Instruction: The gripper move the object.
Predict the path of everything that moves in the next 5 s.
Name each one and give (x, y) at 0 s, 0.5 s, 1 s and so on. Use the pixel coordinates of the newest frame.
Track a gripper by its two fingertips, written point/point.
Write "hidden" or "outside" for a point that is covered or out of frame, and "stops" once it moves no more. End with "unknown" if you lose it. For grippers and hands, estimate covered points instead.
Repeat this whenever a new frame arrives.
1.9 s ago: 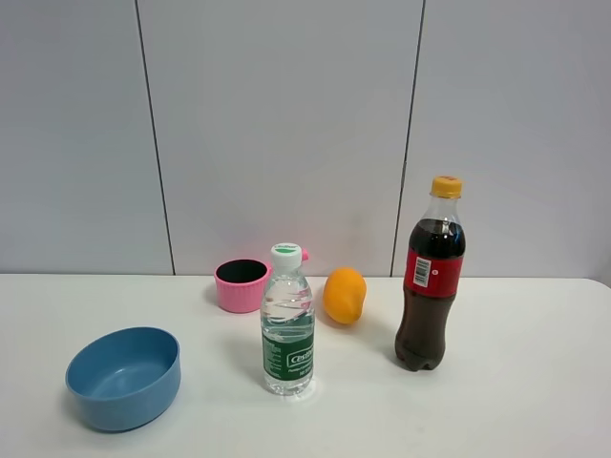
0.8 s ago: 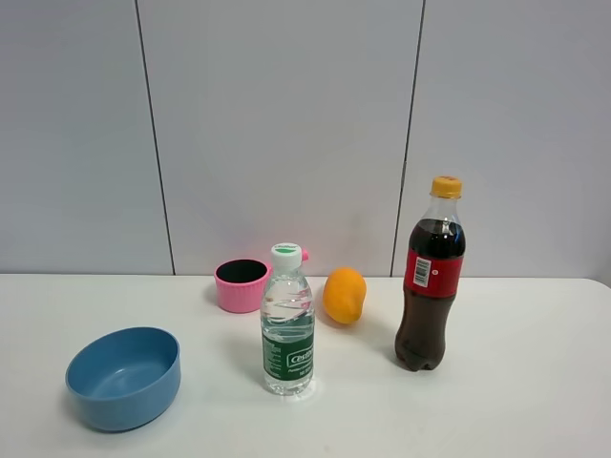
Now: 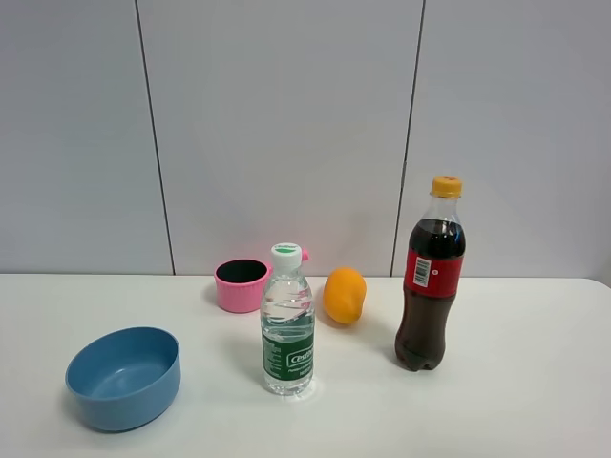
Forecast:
black robot gripper: outside outside (565, 206)/(567, 201) (559, 150)/(562, 146) (555, 178)/(558, 174) (541, 218)/(543, 213) (419, 263)/(422, 258) (346, 314)/(349, 307) (334, 324)/(338, 317) (318, 334)/(323, 326) (300, 334)/(307, 326)

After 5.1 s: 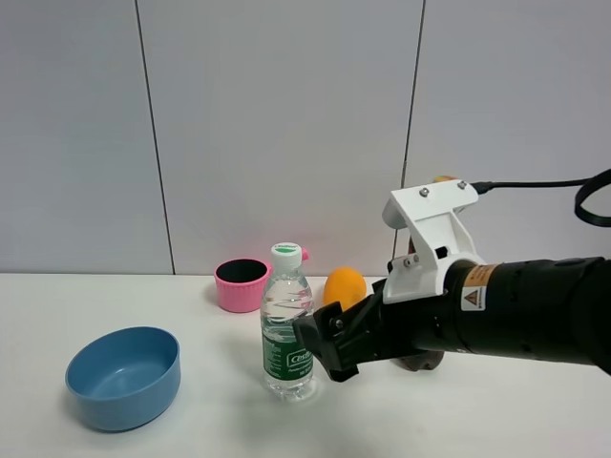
clear water bottle with green label: (287, 323) (287, 323) (287, 323) (287, 323) (287, 323) (288, 323) (284, 325) (279, 327) (278, 321) (289, 279) (311, 177)
black robot gripper: (297, 334)/(305, 325) (289, 355)/(306, 334) (271, 348)/(299, 325) (254, 342)/(291, 317) (244, 338)/(284, 314) (232, 331)/(274, 308) (237, 341)/(264, 316) (242, 351)/(254, 324) (247, 350)/(248, 323) (256, 298)/(259, 276) (271, 176)/(284, 164)

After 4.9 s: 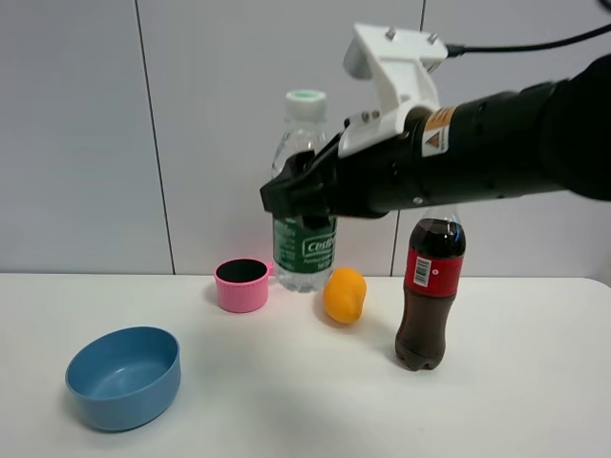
clear water bottle with green label: (305, 196) (346, 85) (416, 61) (530, 51) (598, 76) (605, 125) (576, 149) (554, 207) (535, 249) (529, 270) (529, 269)
black robot gripper: (265, 198)/(278, 185) (301, 63)/(320, 59) (369, 51)/(390, 49) (480, 40)/(501, 40) (573, 52)/(594, 52) (575, 109)/(587, 80) (539, 144)/(547, 118) (518, 202)/(535, 182) (498, 245)/(517, 226) (491, 265)/(511, 246) (490, 263)/(512, 245)

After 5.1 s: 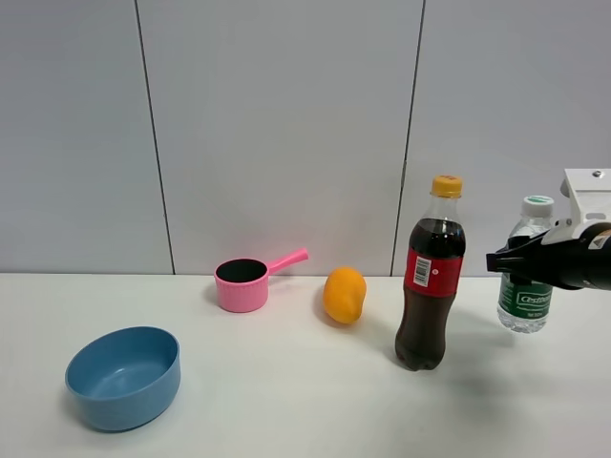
clear water bottle with green label: (529, 268) (525, 275) (520, 282) (517, 287) (515, 292) stops
black robot gripper: (490, 262)/(512, 244) (487, 268)/(509, 251) (483, 274)/(505, 257) (482, 274)/(504, 257) (482, 270)/(503, 253) (480, 271)/(505, 254) (477, 277)/(508, 259) (475, 280)/(511, 261) (476, 258)/(514, 241) (487, 205)/(524, 194) (530, 107)/(565, 104)

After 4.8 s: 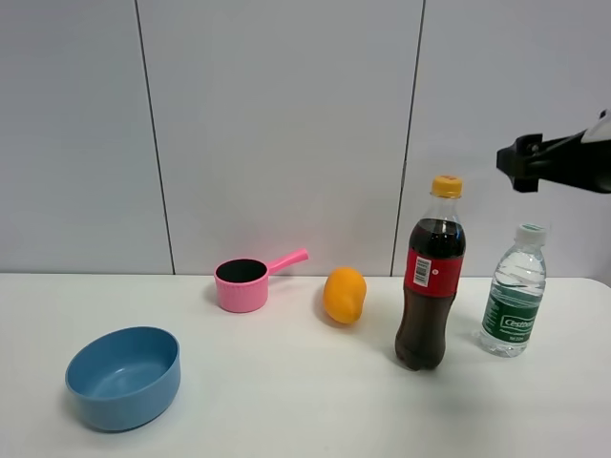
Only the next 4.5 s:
black robot gripper: (500, 160)/(536, 153) (573, 33)/(607, 35) outside outside outside outside outside outside outside outside

